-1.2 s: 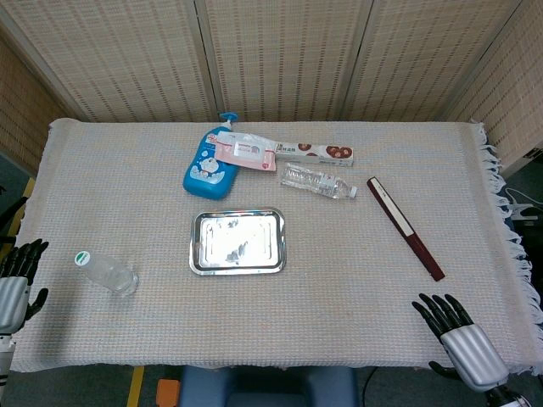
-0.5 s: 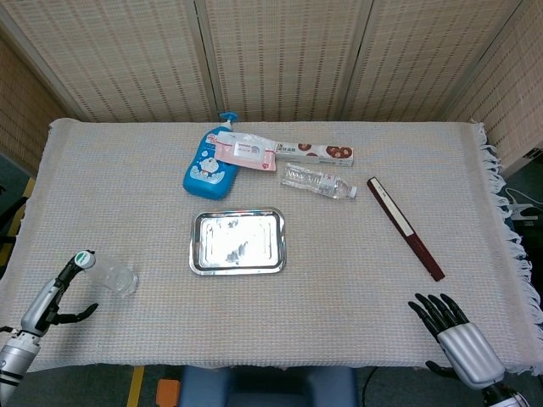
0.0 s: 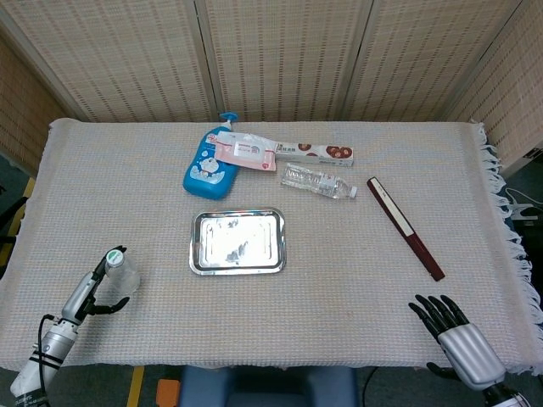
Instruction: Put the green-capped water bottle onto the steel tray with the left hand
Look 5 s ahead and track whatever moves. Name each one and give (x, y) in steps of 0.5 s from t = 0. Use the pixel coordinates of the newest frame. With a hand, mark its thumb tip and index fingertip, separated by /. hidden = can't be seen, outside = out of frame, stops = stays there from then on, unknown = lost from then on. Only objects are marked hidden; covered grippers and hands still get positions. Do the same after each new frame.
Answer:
green-capped clear water bottle: (122, 271) (120, 271) (124, 271) (116, 270) (109, 244) (116, 246) (129, 246) (97, 238) (98, 241) (85, 232) (122, 225)
left robot hand: (128, 298)/(121, 247) (129, 289)/(124, 243) (134, 285)/(132, 244) (127, 281)/(119, 250) (124, 253)/(114, 224) (129, 256)/(121, 227) (142, 257)/(135, 227) (111, 249)/(102, 220) (113, 251)/(104, 223) (101, 241)/(91, 214) (137, 234)/(128, 206)

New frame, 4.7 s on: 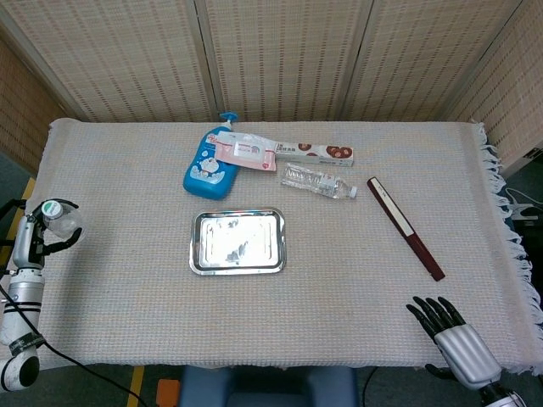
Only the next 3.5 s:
green-capped clear water bottle: (64, 220) (161, 227) (207, 230) (219, 232) (219, 235) (221, 237) (216, 234) (212, 232)
left robot hand: (81, 229)/(69, 202) (174, 237)/(167, 209) (218, 238)/(214, 210) (230, 244)/(225, 213) (229, 249)/(224, 207) (228, 253)/(224, 205) (210, 255)/(210, 209) (167, 260)/(173, 216)

